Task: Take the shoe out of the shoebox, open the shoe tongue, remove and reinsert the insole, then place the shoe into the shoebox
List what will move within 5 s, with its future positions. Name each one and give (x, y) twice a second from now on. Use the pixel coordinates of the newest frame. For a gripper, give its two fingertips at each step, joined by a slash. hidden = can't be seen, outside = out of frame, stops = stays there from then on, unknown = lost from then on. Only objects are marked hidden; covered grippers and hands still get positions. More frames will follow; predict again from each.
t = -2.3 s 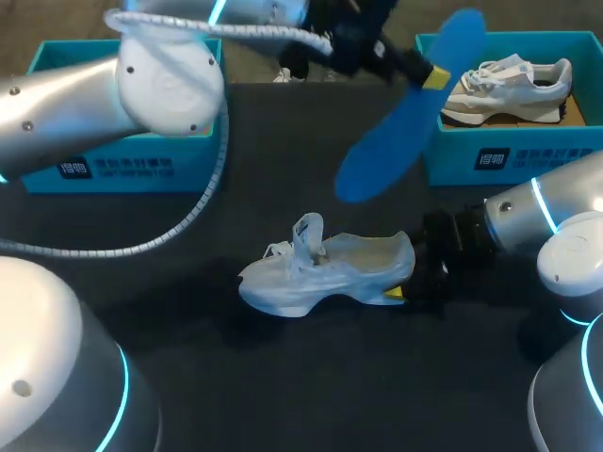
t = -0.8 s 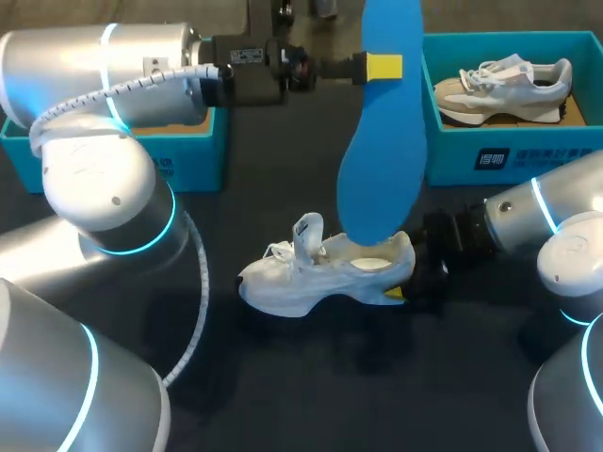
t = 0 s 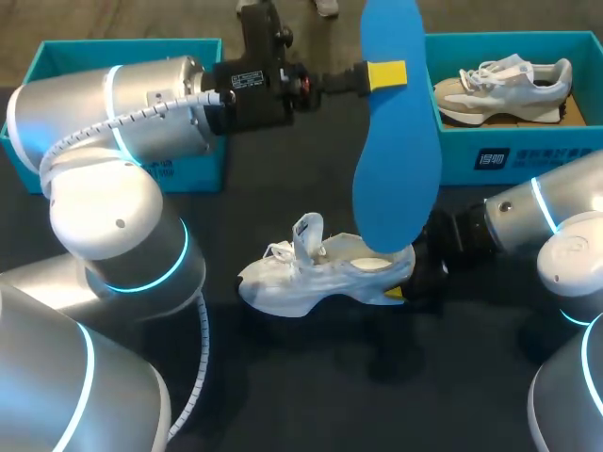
blue and black insole: (397, 129) (397, 129) (398, 135) (370, 138) (357, 141) stops
robot's left gripper: (405, 72)/(406, 72) (405, 72)/(405, 72) (405, 71)/(405, 70) (379, 79)/(379, 78) (364, 81)/(364, 80) stops
robot's right gripper: (386, 294)/(381, 259) (386, 294)/(381, 259) (386, 294)/(381, 259) (386, 294)/(381, 259) (386, 294)/(381, 259) (386, 298)/(380, 258) (387, 294)/(382, 254) (395, 286)/(394, 246) (400, 273)/(404, 233) (396, 269)/(399, 226) (393, 263)/(391, 220)

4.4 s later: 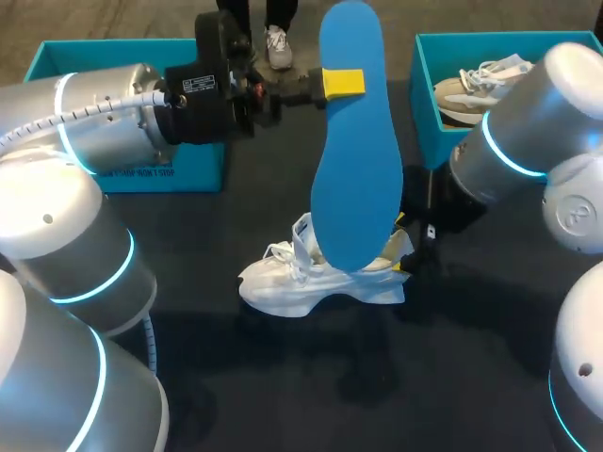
white sneaker: (326, 273) (326, 273) (326, 273) (326, 273) (326, 273) (326, 273) (326, 273) (326, 273) (326, 273) (324, 262) (318, 237)
robot's right gripper: (398, 270)/(401, 228) (394, 264)/(393, 222) (392, 261)/(389, 219) (390, 260)/(387, 219) (390, 260)/(387, 219) (379, 255)/(376, 213) (356, 259)/(352, 219) (358, 265)/(357, 228) (362, 256)/(363, 243) (365, 252)/(365, 251) (359, 237)/(360, 236)

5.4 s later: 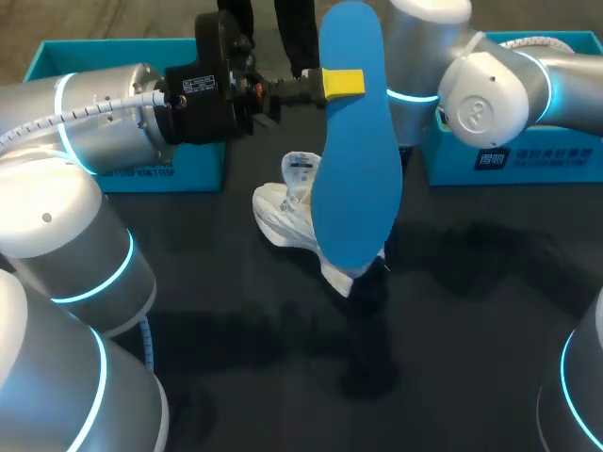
white sneaker: (318, 225) (319, 224) (325, 231) (333, 233) (338, 240) (338, 244) (338, 249) stops
robot's right gripper: (356, 234)/(357, 233) (346, 242)/(348, 242) (351, 254)/(353, 254) (358, 258)/(360, 258) (361, 265)/(363, 265) (347, 264)/(372, 264) (333, 247)/(379, 244) (339, 247)/(386, 245) (331, 235)/(376, 234) (338, 202)/(378, 208) (370, 181)/(399, 197)

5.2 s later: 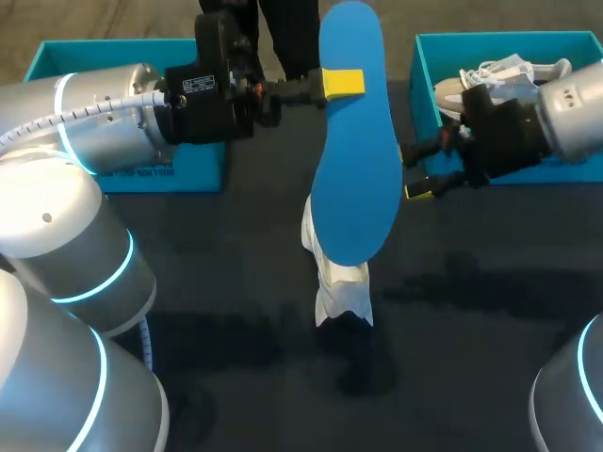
blue and black insole: (356, 139) (356, 139) (356, 139) (340, 127) (321, 112) (322, 106) (325, 117) (325, 122) (324, 130) (333, 141) (349, 152)
robot's left gripper: (364, 82)/(364, 81) (364, 82)/(364, 81) (364, 82)/(364, 81) (350, 100)/(349, 100) (326, 91)/(326, 94) (329, 94)/(329, 97) (327, 119)/(327, 122) (329, 123)/(330, 127) (332, 142)/(332, 145) (338, 162)/(338, 164) (360, 176)/(360, 177)
robot's right gripper: (383, 170)/(406, 192) (414, 145)/(422, 180) (419, 144)/(424, 180) (419, 144)/(424, 180) (419, 144)/(424, 180) (419, 144)/(424, 180) (419, 144)/(424, 180) (419, 144)/(424, 180) (419, 144)/(424, 180) (408, 141)/(414, 177) (390, 135)/(396, 171)

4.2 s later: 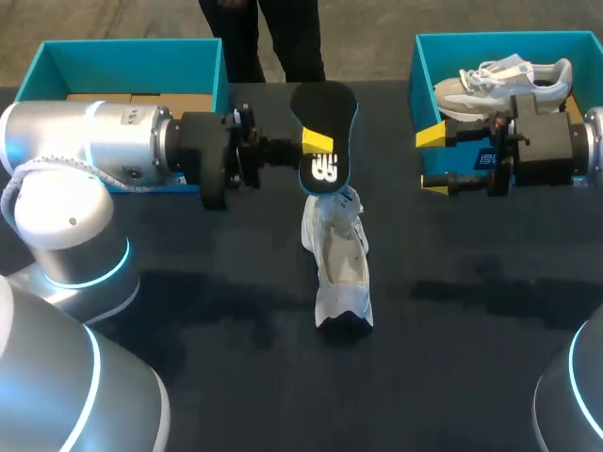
blue and black insole: (324, 135) (340, 145) (355, 156) (370, 167) (370, 162) (371, 163) (371, 174) (367, 185) (363, 193) (357, 191) (347, 186)
robot's left gripper: (332, 149)/(332, 151) (343, 167)/(343, 169) (369, 177)/(369, 179) (379, 183)/(378, 184) (376, 187)/(376, 188) (376, 172)/(369, 193) (347, 147)/(326, 190) (322, 124)/(289, 168) (320, 86)/(274, 125) (334, 60)/(276, 87) (355, 45)/(291, 61)
robot's right gripper: (416, 144)/(421, 181) (401, 139)/(406, 175) (384, 134)/(390, 170) (377, 139)/(380, 157) (377, 147)/(377, 149) (379, 150)/(379, 152) (379, 162)/(380, 163) (373, 176)/(374, 177) (370, 181)/(370, 183) (364, 179)/(364, 181) (354, 175)/(354, 176)

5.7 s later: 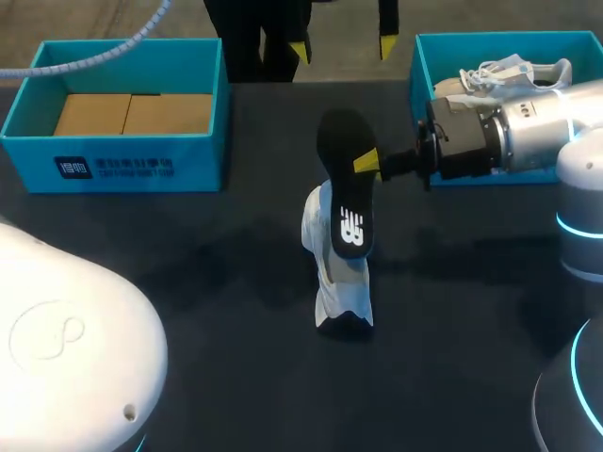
blue and black insole: (349, 181) (351, 180) (352, 180) (360, 182) (364, 182) (368, 180) (369, 179) (366, 181) (359, 187) (353, 189) (350, 191)
robot's left gripper: (379, 55)/(312, 60) (381, 57)/(314, 61) (396, 41)/(330, 55) (382, 61)/(322, 83) (360, 85)/(309, 114) (348, 114)/(307, 148) (336, 125)/(313, 167) (334, 133)/(328, 171) (340, 132)/(348, 167) (348, 137)/(354, 164) (350, 148)/(353, 162)
robot's right gripper: (355, 169)/(355, 171) (357, 167)/(358, 169) (359, 167)/(360, 169) (366, 169)/(366, 170) (370, 171)/(370, 172) (375, 168)/(375, 169) (378, 166)/(378, 168) (374, 167)/(374, 169) (366, 173)/(366, 175) (359, 175)/(360, 176) (356, 177)/(357, 179)

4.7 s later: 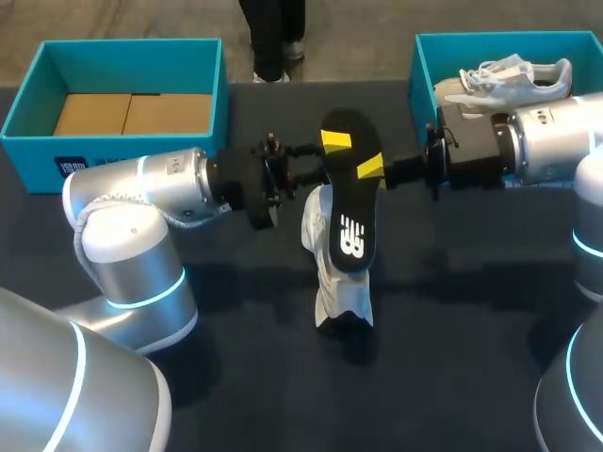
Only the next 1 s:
robot's left gripper: (351, 142)/(354, 162) (351, 158)/(352, 163) (349, 165)/(349, 168)

